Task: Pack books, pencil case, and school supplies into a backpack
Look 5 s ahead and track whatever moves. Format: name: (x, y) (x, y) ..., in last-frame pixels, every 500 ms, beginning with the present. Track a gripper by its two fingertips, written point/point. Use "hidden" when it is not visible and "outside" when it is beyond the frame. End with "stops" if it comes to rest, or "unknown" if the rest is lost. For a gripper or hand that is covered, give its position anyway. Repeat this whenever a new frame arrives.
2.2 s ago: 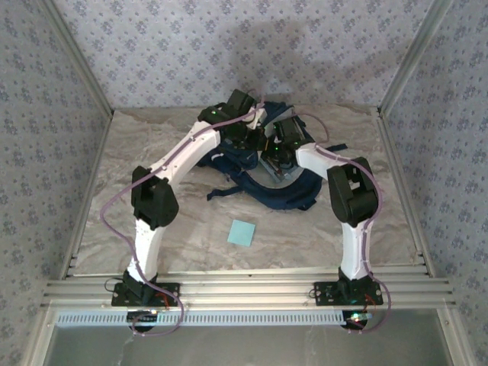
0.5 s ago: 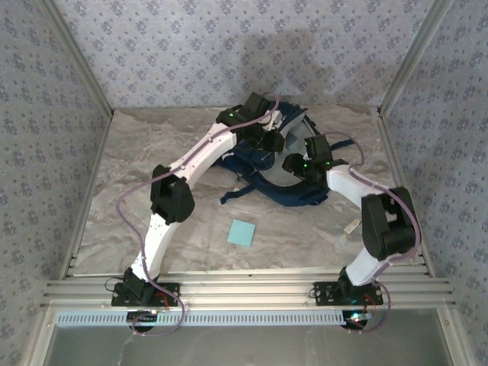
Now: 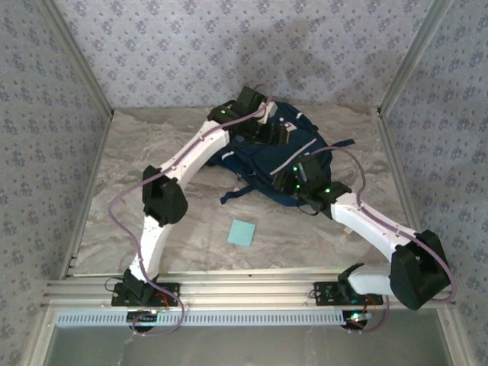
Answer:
navy blue backpack: (274, 153) (274, 153) (274, 153) (274, 151) (274, 149) (275, 148) (275, 147) (269, 147) (261, 147) (253, 147) (251, 147)
left gripper: (289, 136)/(286, 142) (269, 137)/(267, 143) (250, 138)/(248, 144) (241, 138)/(240, 144) (241, 138)/(240, 143) (240, 137)/(239, 142) (240, 137)/(238, 141) (236, 142)/(235, 146) (233, 149)/(232, 152) (229, 156)/(229, 158) (228, 158)/(229, 159)
right gripper: (273, 183)/(279, 190) (257, 174)/(262, 180) (241, 165)/(244, 170) (237, 162)/(240, 166) (242, 163)/(244, 166) (258, 168)/(260, 171) (283, 177)/(283, 180) (272, 176)/(273, 180) (253, 172)/(254, 179) (234, 168)/(236, 178) (248, 174)/(249, 181)

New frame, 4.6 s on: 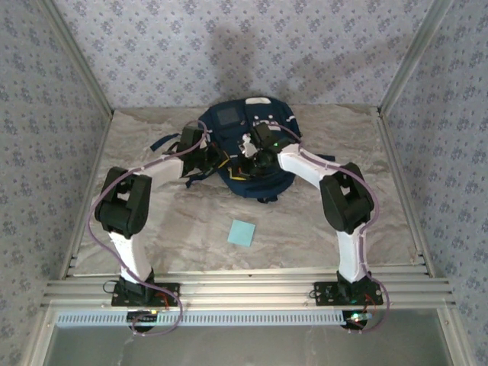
navy blue backpack: (251, 147) (252, 147) (256, 147) (261, 147) (261, 147) (261, 147) (261, 147) (258, 148) (246, 149) (227, 149) (224, 148)
left gripper: (228, 158)/(229, 159) (230, 157)/(230, 159) (238, 155)/(239, 157) (249, 153)/(249, 155) (249, 153)/(249, 155) (248, 153)/(249, 155) (247, 152)/(248, 154) (242, 152)/(242, 154) (222, 152)/(223, 154) (215, 145)/(205, 160) (221, 157)/(213, 172)
right gripper: (230, 168)/(232, 178) (246, 174)/(247, 181) (237, 174)/(237, 180) (241, 164)/(241, 169) (240, 164)/(241, 169) (247, 166)/(248, 169) (264, 170)/(265, 173) (283, 170)/(284, 173) (289, 166)/(290, 169) (245, 167)/(246, 174) (225, 169)/(226, 174)

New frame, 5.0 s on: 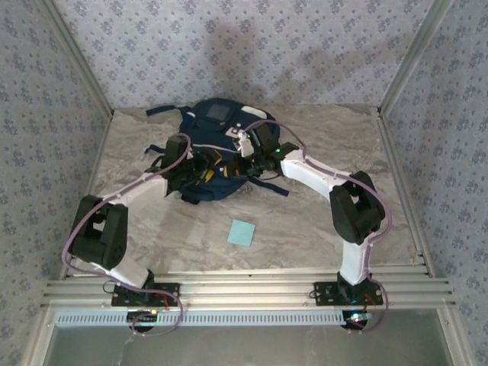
left gripper: (221, 157)/(213, 172) (220, 165)/(218, 170) (216, 166)/(216, 169) (212, 166)/(212, 169) (214, 167)/(214, 170) (219, 166)/(219, 168) (221, 165)/(221, 167) stops
right gripper: (225, 169)/(226, 174) (234, 172)/(235, 175) (242, 168)/(242, 172) (249, 163)/(250, 168) (249, 169)/(246, 176) (245, 160)/(243, 166) (242, 162)/(241, 167) (245, 163)/(243, 168) (252, 165)/(251, 168) (252, 168)/(251, 171) (248, 167)/(250, 174)

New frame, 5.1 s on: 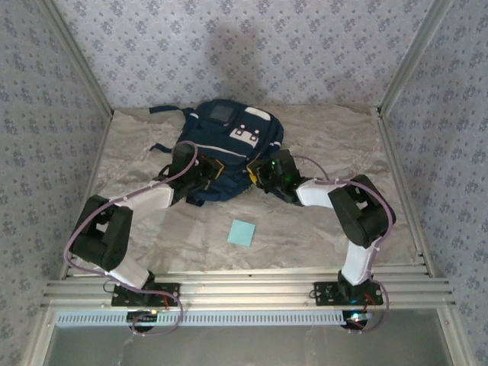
left gripper: (223, 165)/(223, 168) (222, 165)/(222, 168) (222, 165)/(222, 168) (221, 165)/(221, 167) (218, 164)/(218, 166) (216, 163)/(216, 165) (214, 161)/(214, 163) (215, 160)/(215, 162) (215, 160)/(215, 162) (216, 162)/(216, 165) (222, 163)/(208, 181)
right gripper: (247, 166)/(249, 175) (244, 168)/(246, 173) (252, 166)/(252, 169) (252, 166)/(253, 170) (243, 170)/(246, 175) (235, 173)/(238, 180) (234, 169)/(236, 173) (244, 160)/(246, 163) (256, 152)/(258, 155) (263, 142)/(264, 146) (276, 133)/(277, 138)

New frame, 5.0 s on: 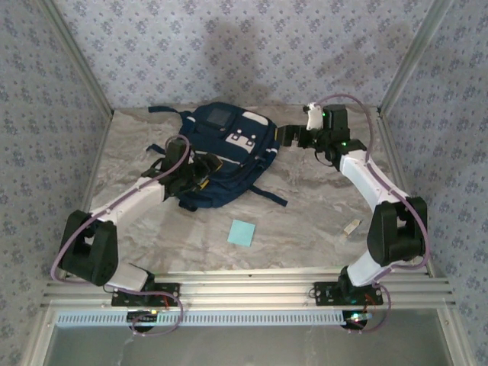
left gripper: (222, 163)/(208, 181) (224, 156)/(211, 172) (226, 156)/(215, 176) (220, 164)/(213, 181) (220, 168)/(217, 175) (215, 159)/(214, 162) (211, 159)/(211, 162) (211, 161)/(210, 164) (212, 161)/(211, 165) stops
right gripper: (276, 133)/(277, 138) (264, 141)/(265, 146) (262, 147)/(263, 153) (263, 149)/(264, 154) (259, 153)/(260, 158) (251, 158)/(254, 164) (244, 159)/(248, 165) (239, 166)/(242, 171) (236, 171)/(240, 176) (235, 176)/(238, 181) (238, 176)/(242, 181)

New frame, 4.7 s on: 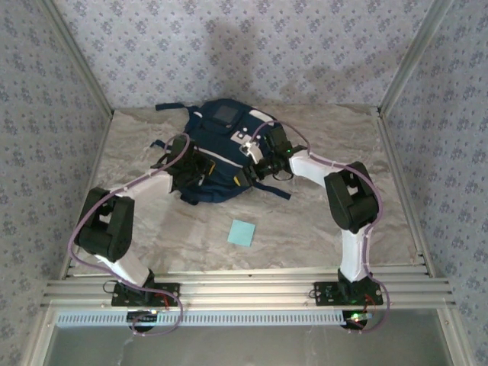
navy blue backpack: (226, 149) (227, 149) (231, 149) (237, 149) (244, 149) (249, 149) (253, 149) (257, 149) stops
left gripper: (214, 162)/(213, 165) (217, 162)/(216, 165) (222, 160)/(219, 165) (230, 154)/(222, 164) (237, 148)/(225, 163) (240, 154)/(230, 168) (241, 164)/(235, 174) (243, 173)/(240, 180) (245, 172)/(243, 178) (248, 168)/(247, 175) (249, 170)/(247, 176)
right gripper: (235, 178)/(238, 184) (241, 174)/(244, 179) (248, 171)/(251, 176) (256, 170)/(259, 175) (265, 169)/(267, 175) (260, 167)/(262, 173) (252, 166)/(253, 172) (243, 164)/(245, 170) (252, 165)/(253, 171) (264, 166)/(266, 172) (273, 163)/(275, 169)

